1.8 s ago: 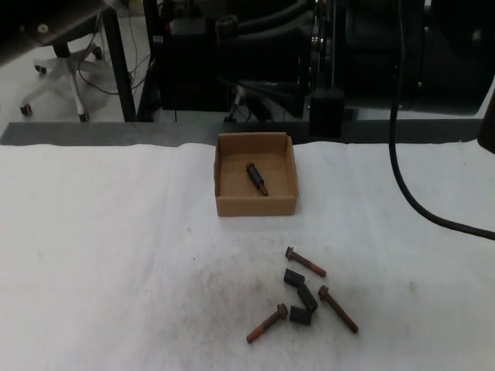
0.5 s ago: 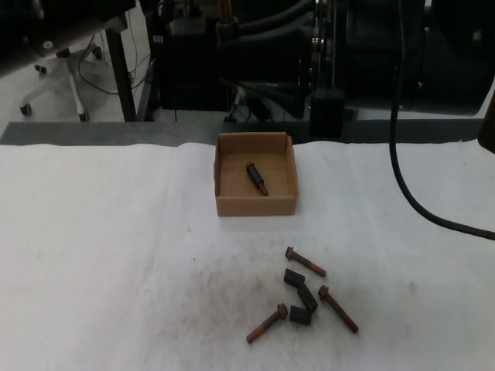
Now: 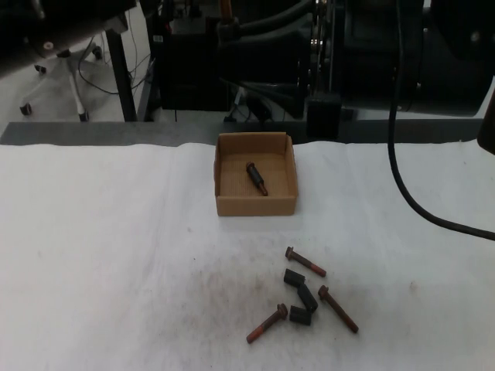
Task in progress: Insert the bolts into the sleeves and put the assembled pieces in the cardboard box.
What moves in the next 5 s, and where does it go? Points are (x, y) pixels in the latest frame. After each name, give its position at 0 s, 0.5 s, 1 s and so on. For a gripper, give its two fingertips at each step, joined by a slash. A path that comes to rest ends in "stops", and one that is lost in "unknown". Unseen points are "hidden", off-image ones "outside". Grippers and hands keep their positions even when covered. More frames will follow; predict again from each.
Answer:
rusty bolt: (226, 5) hidden hidden (244, 53) (252, 119) (257, 170) (272, 157) (270, 172) (267, 178) hidden hidden
black sleeve: (229, 33) (229, 13) (231, 8) (241, 23) (248, 97) (253, 155) (270, 146) (268, 167) (266, 173) hidden hidden
left gripper: outside outside (209, 2)/(201, 0) outside outside (162, 175)/(148, 150) (159, 180)/(145, 154) (162, 178)/(144, 159) (200, 226)/(190, 210) (239, 283)/(229, 267) (276, 339)/(265, 322)
right gripper: (221, 55)/(228, 30) (220, 34)/(227, 10) (221, 29)/(230, 5) (230, 29)/(238, 8) (244, 102)/(243, 87) (254, 159)/(247, 150) (271, 151)/(263, 143) (279, 149)/(272, 127) (319, 98)/(308, 74) outside outside

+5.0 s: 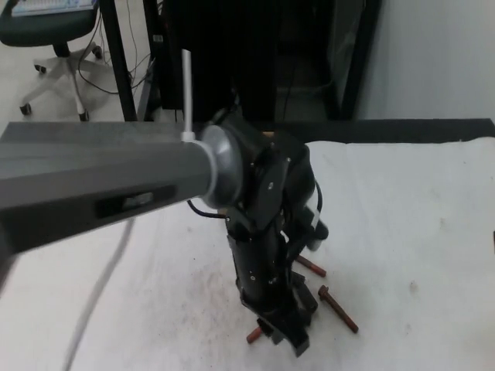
rusty bolt: (268, 323) (268, 323) (268, 323) (268, 323) (268, 323) (266, 299) (263, 258) (192, 147) (129, 172) (124, 196) (124, 196)
left gripper: (276, 339)/(265, 322) (284, 323)/(268, 311) (279, 329)/(266, 317) (278, 330)/(268, 319) (278, 329)/(269, 320) (274, 303)/(265, 295) (269, 258)/(261, 251) (199, 144)/(193, 132) (142, 167)/(140, 153) (136, 199)/(136, 185) (136, 199)/(137, 185)
right gripper: outside (492, 241)/(492, 226) (488, 239)/(488, 222) (486, 237)/(486, 220) (486, 237)/(486, 220) (486, 235)/(486, 217) (486, 231)/(484, 212) (403, 250)/(398, 226) (302, 316)/(293, 281) (298, 321)/(298, 298) (299, 327)/(299, 304)

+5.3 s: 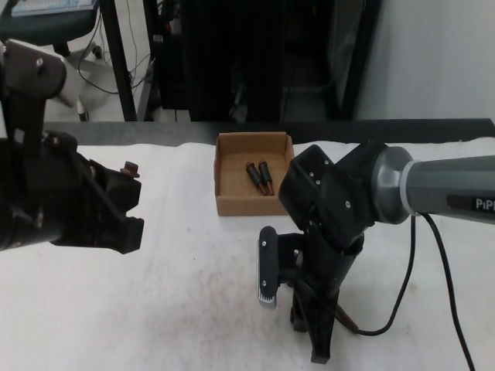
rusty bolt: (124, 196) (124, 196) (136, 149) (174, 54) (211, 2) (205, 3) (196, 7) (199, 11) (201, 21) (205, 36) (210, 51)
black sleeve: (300, 315) (300, 315) (286, 263) (245, 157) (222, 61) (214, 38) (213, 39) (205, 46) (201, 44) (203, 33) (206, 22)
left gripper: (136, 199)/(137, 185) (136, 199)/(137, 185) (147, 149)/(147, 135) (164, 74)/(161, 60) outside outside outside outside outside outside (214, 9)/(207, 2)
right gripper: (299, 328)/(299, 306) (300, 332)/(300, 308) (285, 275)/(284, 257) (242, 170)/(241, 152) (215, 80)/(220, 58) (208, 60)/(212, 35) (207, 61)/(211, 36) (198, 68)/(203, 43) (193, 66)/(199, 41) (194, 56)/(201, 30) (196, 46)/(203, 18)

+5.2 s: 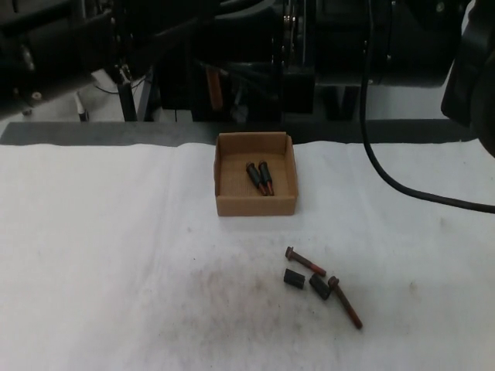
rusty bolt: (211, 57) (258, 75) (269, 134) (273, 171) (280, 169) (272, 170) (268, 172) stops
black sleeve: (207, 17) (256, 62) (266, 124) (271, 162) (279, 163) (270, 164) (266, 166) hidden hidden hidden hidden
left gripper: (214, 9)/(207, 2) outside (162, 101)/(152, 88) (162, 161)/(150, 150) (162, 161)/(151, 150) (159, 155)/(151, 143) (153, 148)/(151, 136) (153, 160)/(150, 149) stops
right gripper: (196, 42)/(204, 14) (252, 73)/(251, 57) (270, 131)/(260, 121) (273, 162)/(259, 155) (290, 155)/(268, 149) (301, 181)/(278, 171) (299, 242)/(290, 226) (293, 269)/(295, 246) (293, 263)/(297, 247) (296, 256)/(301, 244) (298, 253)/(304, 243)

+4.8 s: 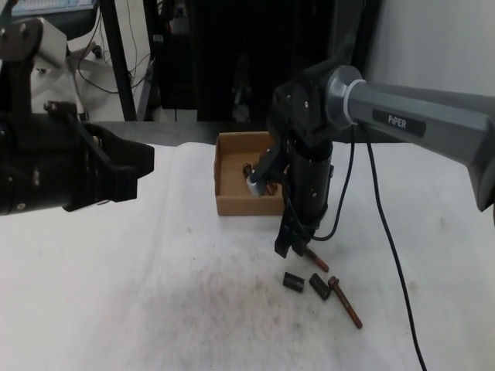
rusty bolt: (310, 255) (310, 255) (312, 220) (347, 67) (453, 41) (482, 124) (463, 134) (461, 135) (460, 135) (461, 138) (461, 142)
left gripper: (152, 163)/(150, 151) (151, 162)/(148, 151) (155, 165)/(153, 153) (199, 204)/(197, 190) (283, 296)/(285, 277) (297, 291)/(302, 255) (286, 303)/(293, 278) (300, 293)/(307, 271) (293, 289)/(299, 268) (293, 289)/(299, 266) (290, 295)/(296, 273)
right gripper: (298, 253)/(303, 242) (299, 254)/(304, 244) (304, 218)/(308, 207) (348, 57)/(345, 45) (445, 32)/(445, 19) (473, 116)/(473, 101) (454, 127)/(455, 112) (452, 127)/(453, 113) (452, 128)/(452, 113) (452, 130)/(452, 115) (452, 134)/(452, 120)

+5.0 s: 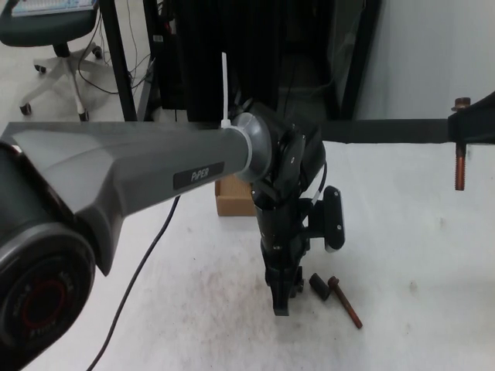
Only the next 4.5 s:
rusty bolt: (461, 142) (461, 142) (457, 161) (458, 143) (467, 80) hidden hidden (261, 2) (260, 15) (258, 20)
black sleeve: (293, 282) (295, 282) (297, 284) (299, 239) (293, 149) (274, 111) (265, 101) (257, 91) (249, 83) (248, 80)
left gripper: (290, 295)/(296, 273) (293, 301)/(299, 278) (295, 302)/(301, 280) (299, 252)/(303, 235) (295, 157)/(297, 143) (280, 121)/(278, 105) (272, 116)/(268, 95) (264, 110)/(258, 84) (256, 102)/(250, 76) (255, 99)/(249, 73)
right gripper: (452, 134)/(452, 120) (452, 134)/(452, 120) (448, 152)/(449, 138) (450, 136)/(450, 121) (459, 73)/(461, 58) outside outside outside (257, 6)/(261, 0) (257, 6)/(261, 0)

